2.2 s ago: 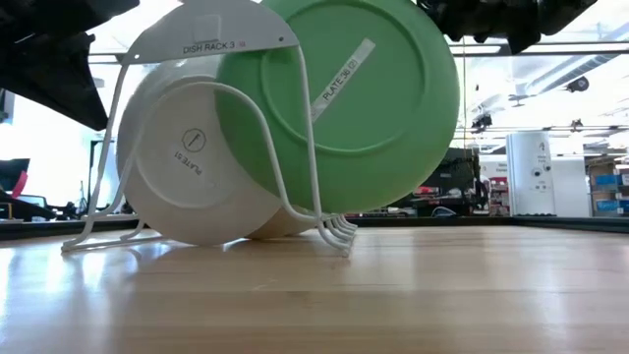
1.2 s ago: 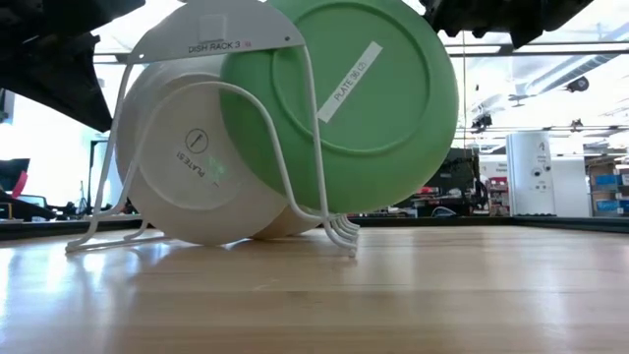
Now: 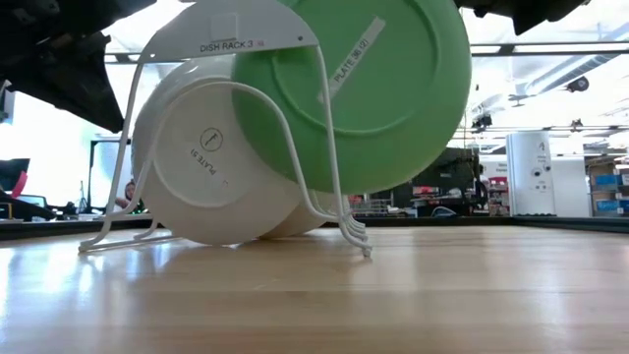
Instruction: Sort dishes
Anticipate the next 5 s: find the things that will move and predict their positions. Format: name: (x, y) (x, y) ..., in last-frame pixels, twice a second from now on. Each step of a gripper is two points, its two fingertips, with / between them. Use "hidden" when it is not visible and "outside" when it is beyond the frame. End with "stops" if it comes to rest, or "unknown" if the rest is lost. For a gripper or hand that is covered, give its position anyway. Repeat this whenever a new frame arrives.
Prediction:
green plate: (351, 74) (332, 88) (312, 102) (296, 113) (281, 121) (272, 127) (272, 127) (272, 127) (272, 127) (259, 128) (258, 128)
white plate with brown pattern: (223, 148) (228, 149) (233, 149) (236, 149) stops
robot's left gripper: (121, 130)/(121, 130) (128, 129)/(128, 129) (132, 128)/(132, 128) (131, 129)/(131, 129) (131, 130)/(131, 130) (132, 130)/(132, 130) (132, 130)/(132, 130) (135, 128)/(135, 128) stops
robot's right gripper: outside outside outside outside/(320, 20) (359, 7)/(348, 45) (424, 15)/(405, 46) (446, 46)/(425, 78) (386, 102)/(379, 126) (364, 142)/(363, 158) (331, 150)/(333, 163) (328, 159)/(329, 163)

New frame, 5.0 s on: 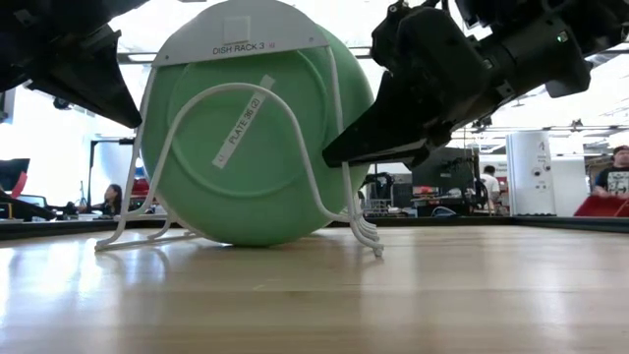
green plate: (258, 128) (260, 128) (272, 130) (266, 131) (263, 131) (263, 131) (263, 130) (259, 129) (252, 128) stops
white wire dish rack: (254, 148) (257, 148) (273, 150) (269, 151) (269, 151) (269, 151) (267, 151) (261, 150) (255, 148) stops
robot's left gripper: (138, 126)/(138, 126) (138, 127)/(138, 127) (138, 127)/(138, 127) (138, 127)/(138, 127) (138, 126)/(138, 126) (138, 126)/(138, 126) (139, 126)/(139, 126) (118, 133)/(118, 133) (80, 195)/(80, 195) (103, 234)/(103, 234) (110, 204)/(116, 211)
robot's right gripper: (328, 159)/(329, 163) (337, 169)/(337, 169) (368, 173)/(368, 173) (363, 173)/(363, 173) (357, 166)/(357, 167) (370, 181)/(371, 182) (365, 174)/(365, 174) (351, 168)/(351, 168) (327, 168)/(327, 168) (331, 170)/(330, 176) (342, 182)/(339, 189)

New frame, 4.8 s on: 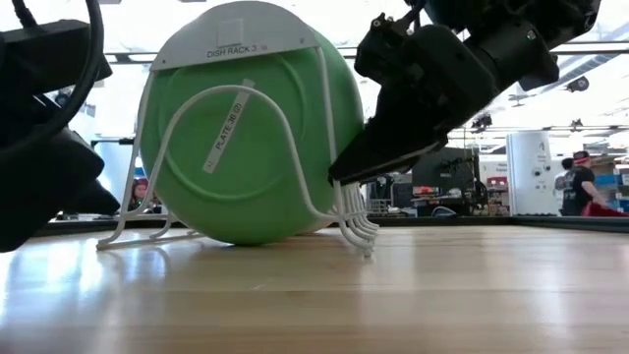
green plate: (251, 128) (248, 128) (245, 128) (242, 128) (241, 128) (240, 128) (240, 128) (243, 130) (246, 133) (229, 138) (213, 137)
white wire dish rack: (254, 148) (252, 150) (251, 151) (250, 152) (249, 153) (249, 153) (249, 154) (251, 155) (260, 157) (270, 163) (270, 165)
tan plate with striped face: (278, 165) (275, 166) (272, 166) (269, 166) (269, 166) (268, 166) (269, 166) (270, 166) (274, 167) (265, 169) (257, 168)
dark teal plate: hidden hidden hidden (308, 175) (308, 175) (308, 175) (308, 175) (310, 175) (319, 175) (334, 176) (338, 175)
robot's left gripper: (111, 208)/(112, 210) (141, 186)/(154, 197) (130, 200)/(139, 209) (110, 218)/(110, 218) (107, 219)/(107, 219) (107, 219)/(107, 219) (108, 219)/(108, 219) (94, 218)/(94, 218) (55, 203)/(55, 203) (114, 171)/(114, 171) (163, 142)/(163, 142)
robot's right gripper: (336, 174)/(334, 182) (354, 191)/(349, 197) (391, 208)/(383, 210) (419, 187)/(418, 182) (370, 117)/(376, 124) (357, 130)/(357, 136) (337, 148)/(339, 152) (336, 152)/(337, 153) (348, 162)/(348, 162) (361, 155)/(361, 155) (362, 156)/(362, 156)

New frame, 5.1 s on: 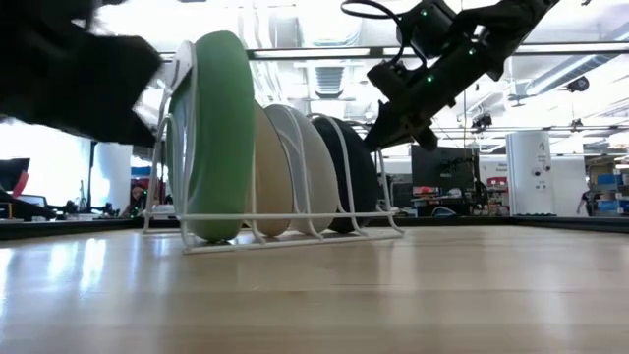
green plate: (210, 137) (209, 136) (209, 136) (210, 136) (205, 139) (199, 144) (193, 149) (188, 152) (188, 153) (186, 153) (180, 153)
white wire dish rack: (269, 165) (268, 165) (268, 165) (268, 165) (264, 168) (259, 171) (254, 173) (244, 175) (242, 176) (240, 176) (234, 177)
tan plate with striped face: (255, 167) (255, 167) (255, 167) (254, 167) (250, 168) (245, 169) (240, 170) (237, 170) (236, 171) (235, 171) (228, 171)
plain white plate: (297, 169) (297, 169) (297, 169) (295, 169) (293, 171) (291, 173) (289, 175) (283, 175) (281, 176) (280, 176) (274, 176)
dark teal plate: (338, 175) (338, 175) (338, 175) (338, 175) (338, 175) (337, 175) (337, 175) (329, 175) (326, 175) (325, 175) (320, 176)
robot's left gripper: (153, 142)/(154, 142) (153, 139)/(174, 142) (174, 161)/(195, 164) (177, 177)/(192, 179) (170, 181)/(173, 182) (147, 182)/(149, 184) (144, 184)/(146, 186) (137, 185)/(139, 187) (138, 181)/(140, 183) (136, 184)/(139, 185) (127, 185)/(130, 188)
robot's right gripper: (363, 157)/(363, 157) (364, 158)/(364, 158) (364, 158)/(364, 158) (364, 158)/(364, 158) (363, 157)/(363, 157) (359, 150)/(359, 150) (352, 148)/(352, 148) (338, 148)/(338, 148) (337, 149)/(337, 149) (335, 148)/(338, 151) (334, 142)/(341, 151)

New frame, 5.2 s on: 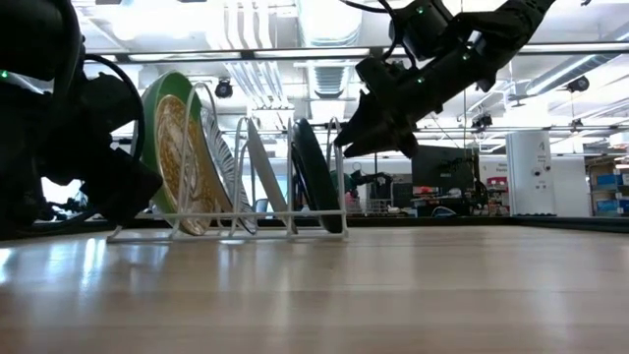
robot's left gripper: (127, 184)/(131, 187) (118, 170)/(130, 186) (115, 132)/(129, 147) (232, 13)/(245, 21) outside outside outside outside outside (171, 62)/(172, 59) (168, 71)/(168, 68)
robot's right gripper: (336, 146)/(344, 155) (339, 149)/(348, 160) (352, 146)/(360, 156) (356, 13)/(354, 27) (384, 10)/(381, 19) outside outside outside (451, 19)/(450, 21) (470, 38)/(469, 40) (506, 18)/(505, 19)

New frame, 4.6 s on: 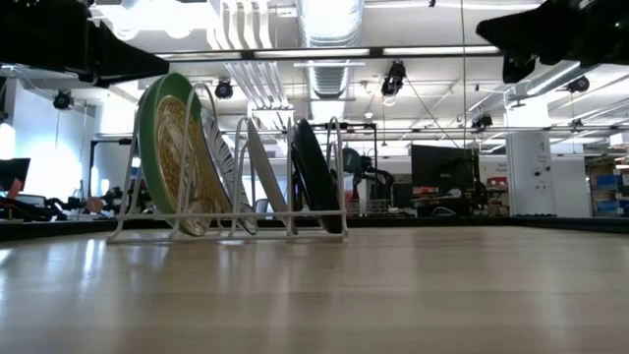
robot's left gripper: (170, 68)/(170, 64) (167, 75)/(168, 73) (163, 67)/(167, 65) (133, 73)/(144, 75) (100, 96)/(113, 100) (104, 125)/(115, 130) (114, 129)/(125, 133) (122, 144)/(132, 147) stops
robot's right gripper: (477, 30)/(476, 31) (505, 26)/(504, 28) (499, 41)/(498, 42) (496, 48)/(495, 49) (495, 55)/(494, 56) (495, 58)/(494, 59) (495, 58)/(493, 59) (494, 60)/(493, 61) (493, 63)/(492, 64) (494, 89)/(493, 90) (494, 89)/(493, 90)

